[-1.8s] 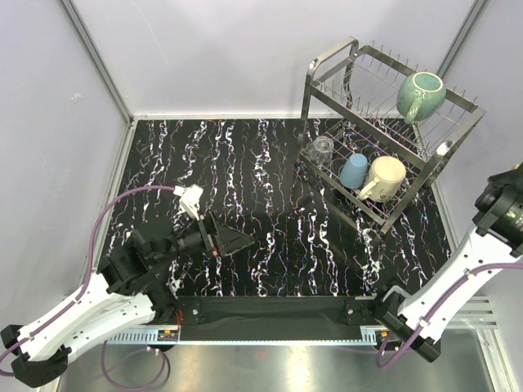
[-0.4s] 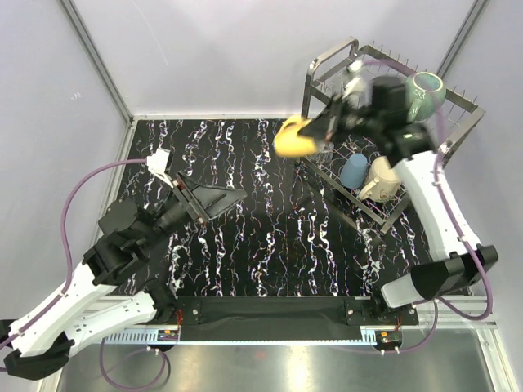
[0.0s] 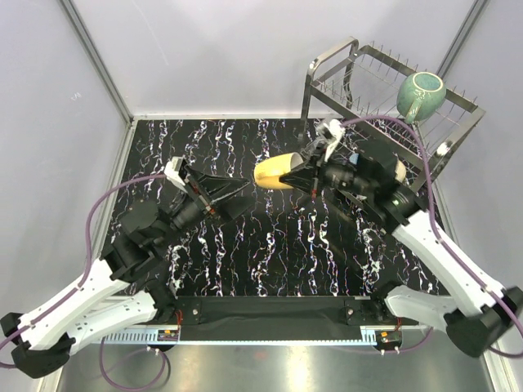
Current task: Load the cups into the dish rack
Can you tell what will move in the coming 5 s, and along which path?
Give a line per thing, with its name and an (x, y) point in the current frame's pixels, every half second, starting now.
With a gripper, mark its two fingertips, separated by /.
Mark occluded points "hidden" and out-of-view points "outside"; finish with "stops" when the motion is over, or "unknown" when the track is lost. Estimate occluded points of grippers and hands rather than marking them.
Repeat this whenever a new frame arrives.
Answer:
yellow mug: (278, 171) (279, 173) (283, 176) (288, 175) (291, 173) (298, 154) (324, 110) (299, 154) (252, 181) (267, 179) (274, 178)
robot's left gripper: (254, 197)/(249, 180) (278, 197)/(271, 173) (289, 195)/(283, 179) (292, 191)/(291, 189) (295, 192)/(295, 190) (296, 177)/(298, 177) (322, 130)/(325, 131) (295, 172)/(298, 173) (257, 200)/(258, 200) (271, 198)/(271, 198) (278, 197)/(279, 197)
robot's right gripper: (281, 176)/(281, 176) (283, 183)/(283, 182) (289, 194)/(289, 194) (292, 192)/(292, 191) (300, 202)/(303, 190) (316, 200)/(323, 191) (310, 234)/(316, 232) (318, 229)/(330, 229) (300, 215)/(314, 211) (280, 194)/(287, 194) (276, 180)/(277, 180)

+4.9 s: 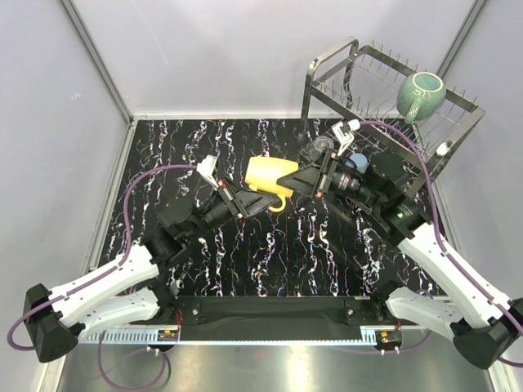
yellow mug: (271, 177) (285, 179) (300, 210) (283, 238) (282, 239) (282, 239) (282, 239) (282, 239) (286, 236) (280, 201) (277, 185)
robot's left gripper: (278, 198)/(278, 197) (252, 213)/(262, 205) (201, 228)/(219, 215) (197, 227)/(217, 214) (195, 224)/(214, 212) (212, 224)/(234, 214) (242, 229)/(265, 222) (260, 235)/(276, 231) (274, 237)/(275, 237) (268, 202)/(269, 201) (265, 184)/(265, 184)
robot's right gripper: (278, 180)/(280, 180) (278, 175)/(278, 175) (290, 212)/(291, 212) (276, 244)/(276, 244) (267, 254)/(284, 243) (274, 232)/(303, 219) (308, 238)/(338, 236) (307, 245)/(336, 244) (300, 254)/(326, 253) (285, 245)/(305, 245) (268, 216)/(277, 219)

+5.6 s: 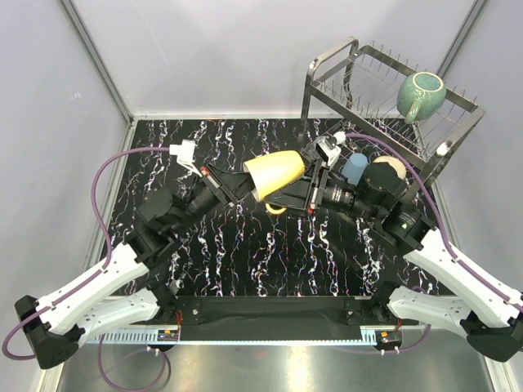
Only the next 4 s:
yellow mug: (275, 175) (275, 146) (352, 54) (370, 40) (379, 54) (376, 65) stops
robot's left gripper: (264, 174)/(264, 174) (241, 170)/(252, 169) (203, 186)/(219, 182) (210, 199)/(232, 197) (208, 195)/(231, 196) (210, 196)/(233, 197) (211, 197)/(235, 198) (212, 199)/(235, 199) (211, 209)/(230, 206)
robot's right gripper: (265, 197)/(266, 200) (264, 170)/(266, 171) (339, 79)/(344, 79) (366, 51)/(371, 51) (375, 77)/(379, 77) (372, 88)/(375, 88) (367, 90)/(378, 89) (362, 83)/(383, 83) (329, 113)/(347, 115)

